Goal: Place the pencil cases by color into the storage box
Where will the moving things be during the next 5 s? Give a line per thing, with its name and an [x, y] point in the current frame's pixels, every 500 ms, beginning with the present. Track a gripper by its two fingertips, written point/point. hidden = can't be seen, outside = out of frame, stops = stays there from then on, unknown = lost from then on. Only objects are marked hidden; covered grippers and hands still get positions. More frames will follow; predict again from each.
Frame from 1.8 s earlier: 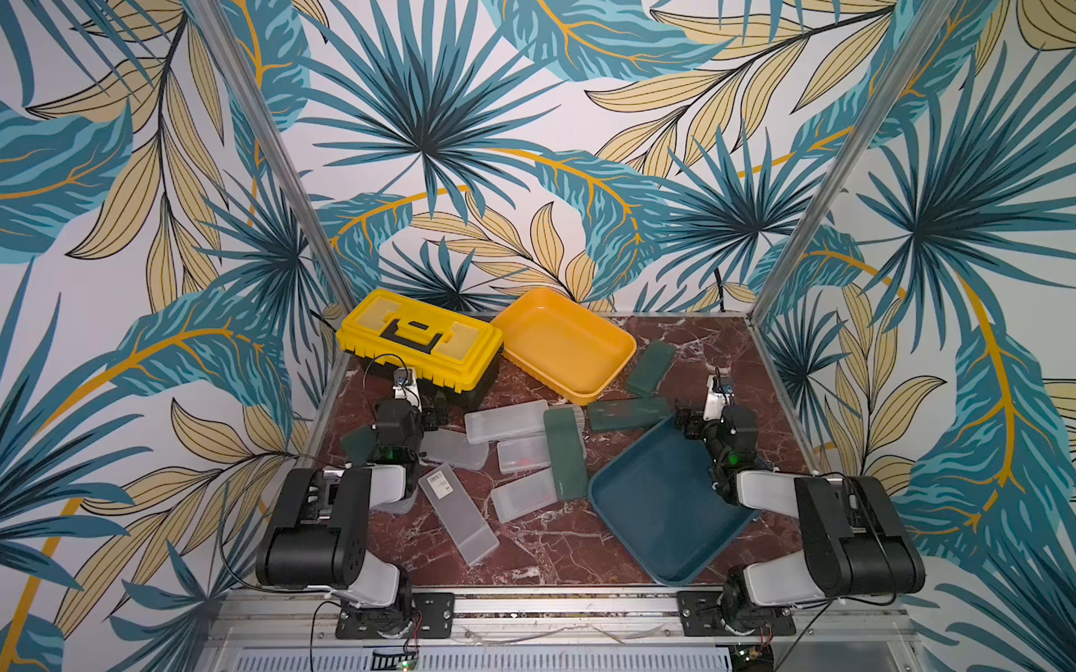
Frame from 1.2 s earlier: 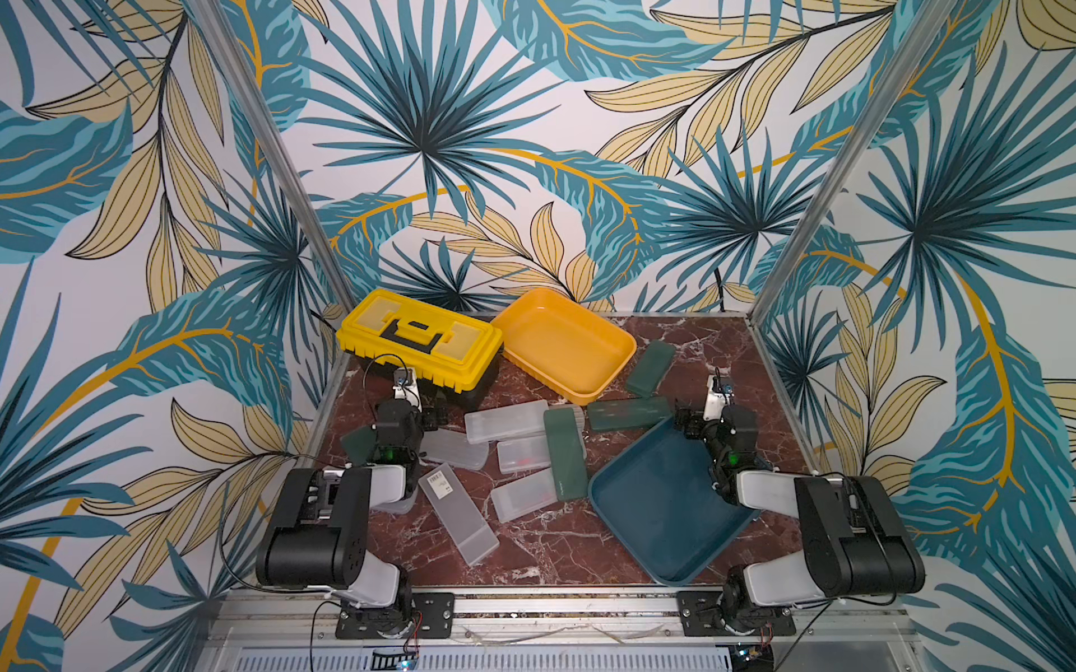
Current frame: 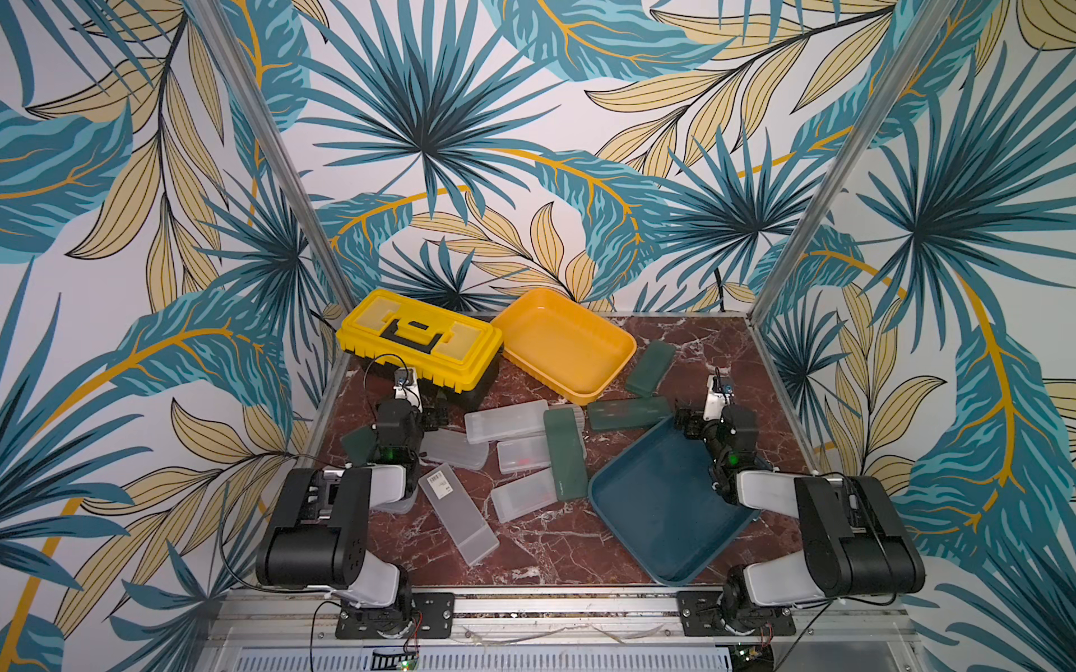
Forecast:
robot's left gripper: [399, 393]/[440, 391] [399, 393]/[440, 391] [399, 393]/[439, 391] [400, 398]/[440, 395] [402, 397]/[442, 393] [406, 399]/[445, 391] [422, 385]/[459, 379] [459, 392]/[494, 391] [469, 390]/[502, 389] [475, 370]/[508, 368] [478, 346]/[510, 345]
robot's right gripper: [678, 399]/[717, 400] [678, 399]/[717, 400] [678, 399]/[718, 400] [685, 396]/[727, 399] [700, 386]/[741, 398] [689, 389]/[730, 400] [685, 387]/[728, 393] [679, 389]/[721, 393] stops

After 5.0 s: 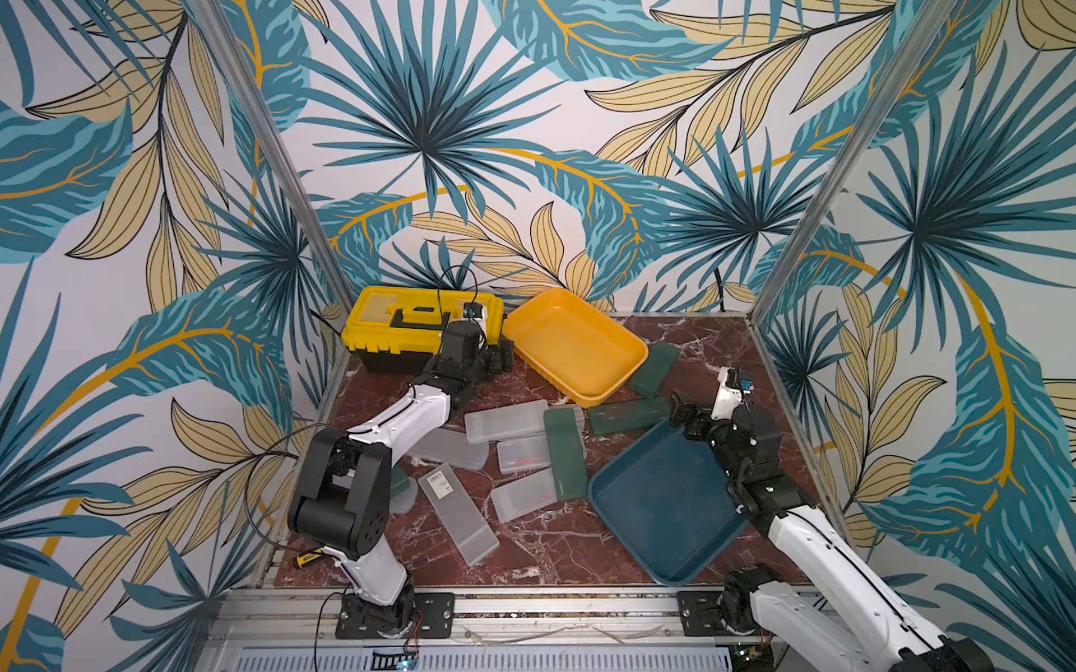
dark green pencil case: [567, 452] [567, 452] [567, 452] [567, 452] [567, 452] [567, 452] [567, 452] [567, 452] [564, 449] [589, 419] [650, 437]
robot's left gripper: [479, 345]/[511, 344] [483, 332]/[515, 333] [489, 358]/[526, 363] [467, 408]/[505, 409] [447, 413]/[484, 407] [451, 418]/[486, 410] [453, 417]/[487, 409] [451, 412]/[486, 405] [449, 411]/[484, 403] [446, 410]/[481, 403] [508, 418]/[544, 428]
robot's right gripper: [674, 391]/[716, 395] [670, 394]/[712, 397] [638, 390]/[678, 390] [586, 407]/[627, 399] [550, 434]/[591, 420] [547, 443]/[587, 428] [547, 457]/[584, 442] [547, 457]/[579, 445] [548, 455]/[575, 444] [561, 413]/[591, 405] [633, 446]/[666, 439]

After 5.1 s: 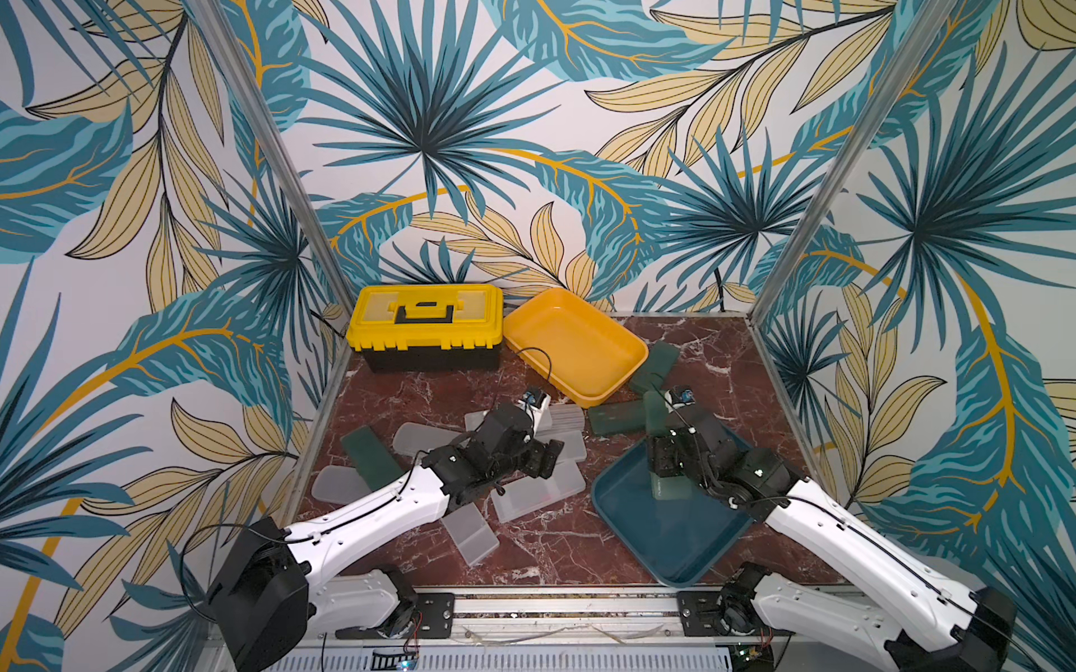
teal storage tray: [679, 496] [680, 496] [683, 496] [676, 490] [669, 478] stops
dark green pencil case: [664, 444] [683, 446] [691, 447] [688, 448] [671, 457] [647, 471] [631, 479] [623, 487] stops
robot's left gripper: [526, 427]/[559, 443] [572, 457]/[600, 483] [585, 460]/[613, 484] [579, 443]/[607, 465] [571, 412]/[599, 430] [559, 382]/[591, 397] [506, 389]/[542, 396] [487, 403]/[523, 407] [475, 401]/[511, 401] [466, 404]/[502, 402] [440, 408]/[477, 398]
robot's right gripper: [645, 442]/[679, 438] [672, 442]/[707, 443] [673, 441]/[707, 443] [670, 443]/[704, 443] [651, 453]/[683, 452] [625, 471]/[654, 466] [610, 479]/[638, 471] [605, 490]/[632, 481] [601, 494]/[629, 485] [599, 497]/[626, 488] [598, 480]/[633, 470]

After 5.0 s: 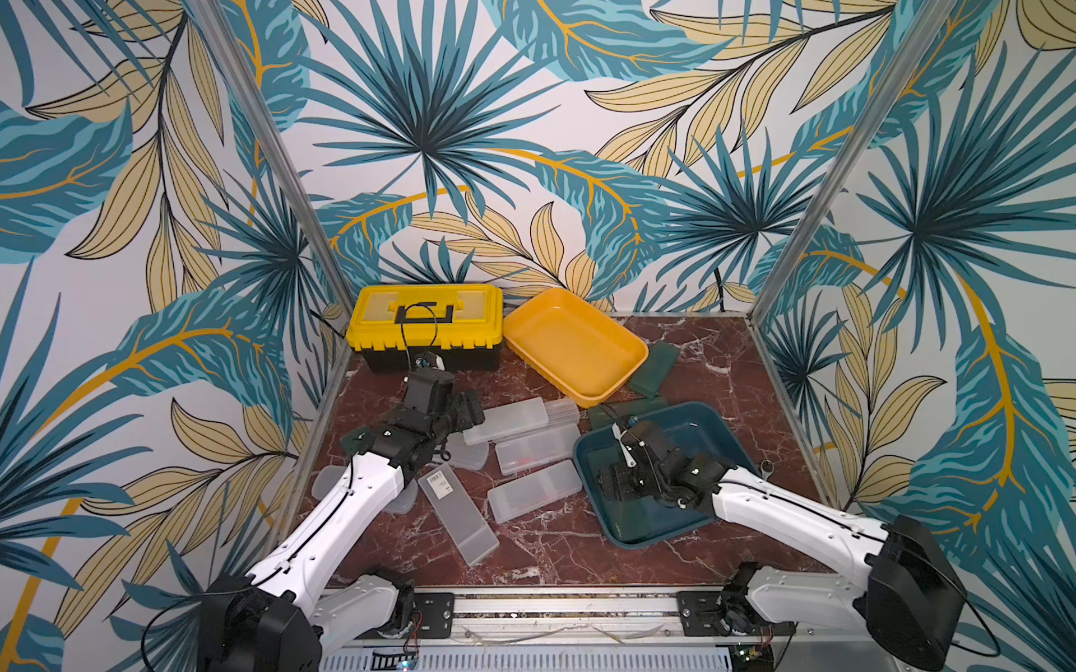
dark green pencil case: [375, 462] [375, 462] [375, 462] [375, 462] [375, 462] [375, 462] [375, 458] [379, 449] [415, 404] [491, 373] [544, 363]
robot's left gripper: [440, 408]/[477, 398] [398, 437]/[440, 416] [369, 462]/[409, 436] [364, 477]/[404, 451] [370, 488]/[408, 462] [373, 491]/[406, 468] [377, 489]/[403, 470] [377, 479]/[404, 460] [406, 435]/[436, 422] [471, 396]/[504, 398] [523, 392]/[552, 402]
robot's right gripper: [598, 480]/[633, 470] [591, 454]/[627, 443] [570, 451]/[603, 440] [538, 462]/[568, 442] [509, 466]/[537, 438] [506, 467]/[534, 439] [505, 468]/[533, 440] [505, 467]/[533, 440] [512, 449]/[542, 427] [562, 399]/[591, 389] [597, 382]/[622, 369]

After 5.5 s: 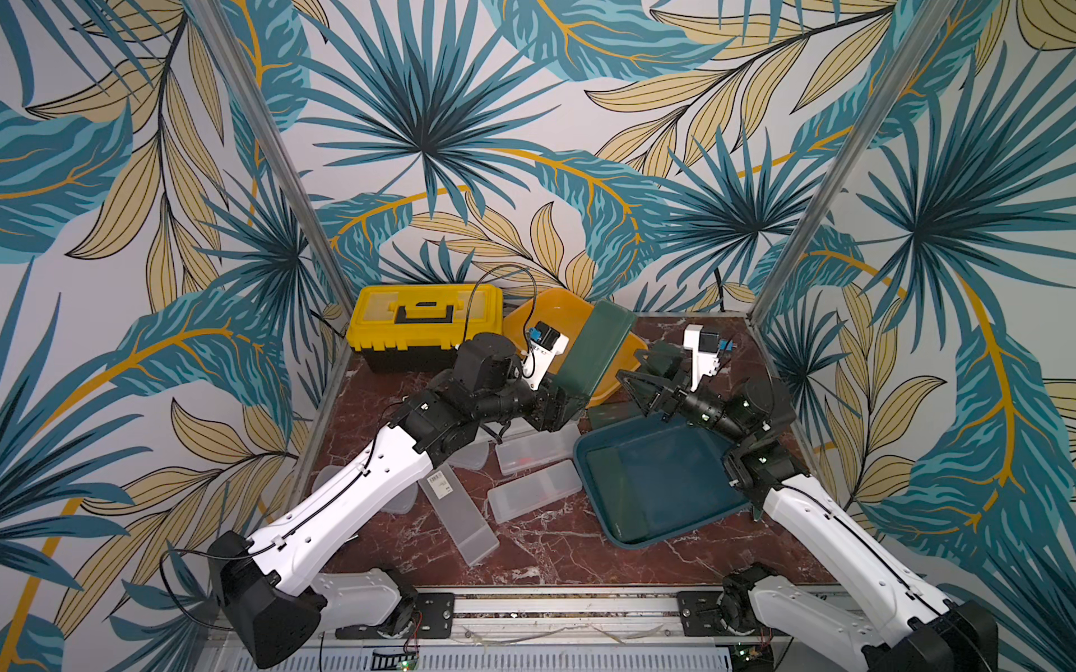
dark green pencil case: [590, 358] [605, 358] [630, 349] [638, 345] [636, 336] [633, 325] [632, 319] [624, 322] [633, 358] [648, 402] [657, 439]
robot's left gripper: [562, 384]/[586, 400] [577, 384]/[597, 403] [596, 381]/[611, 403] [609, 376]/[620, 400] [607, 364]/[617, 386] [607, 347]/[614, 366] [603, 340]/[611, 360] [567, 312]/[587, 331] [528, 314]/[561, 320] [524, 375]/[561, 382] [527, 408]/[563, 418]
robot's right gripper: [619, 372]/[635, 353] [630, 375]/[643, 348] [640, 366]/[649, 336] [643, 356]/[646, 323] [639, 338]/[638, 308] [632, 321]/[630, 299] [630, 314]/[627, 295] [621, 313]/[622, 299] [620, 331]/[637, 327] [645, 392]/[672, 391] [643, 429]/[671, 426]

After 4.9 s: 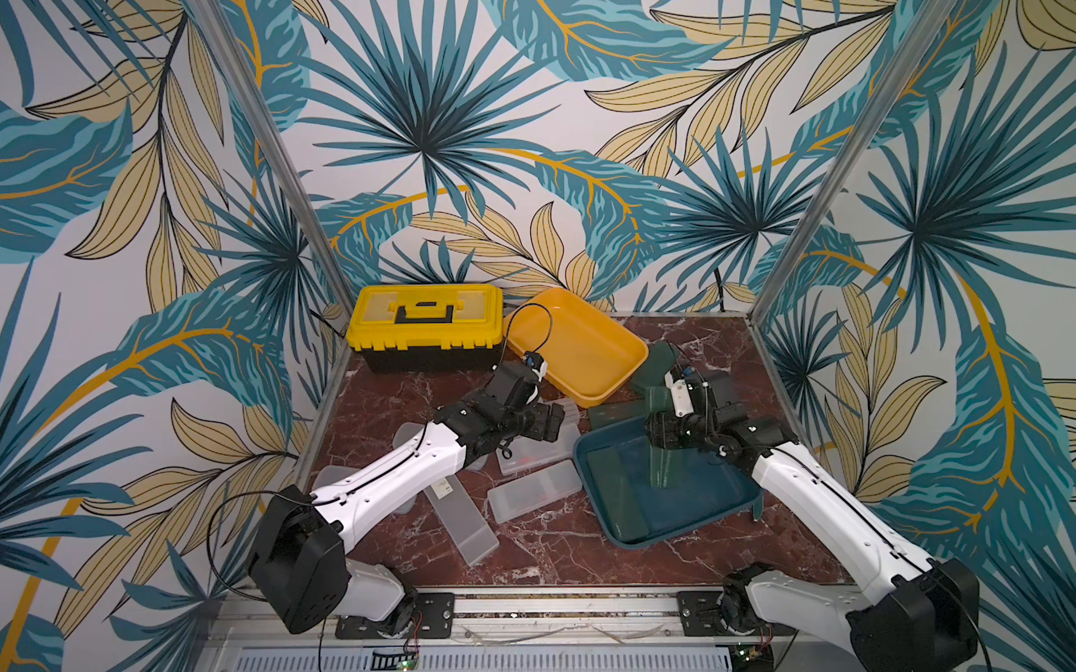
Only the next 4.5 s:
dark green pencil case: [659, 437] [655, 453] [654, 468] [653, 477] stops
robot's left gripper: [525, 406]/[562, 416] [528, 412]/[564, 422] [526, 413]/[562, 423] [523, 410]/[559, 420] [519, 414]/[556, 424] [516, 415]/[553, 425] [516, 415]/[554, 426] [531, 406]/[568, 423] [558, 394]/[589, 421] [575, 397]/[599, 430]
robot's right gripper: [645, 425]/[674, 423] [638, 442]/[667, 438] [632, 458]/[660, 452] [632, 467]/[661, 461] [630, 474]/[658, 468] [626, 472]/[656, 466] [624, 445]/[659, 439] [649, 354]/[687, 365] [668, 319]/[696, 340] [658, 325]/[684, 345]

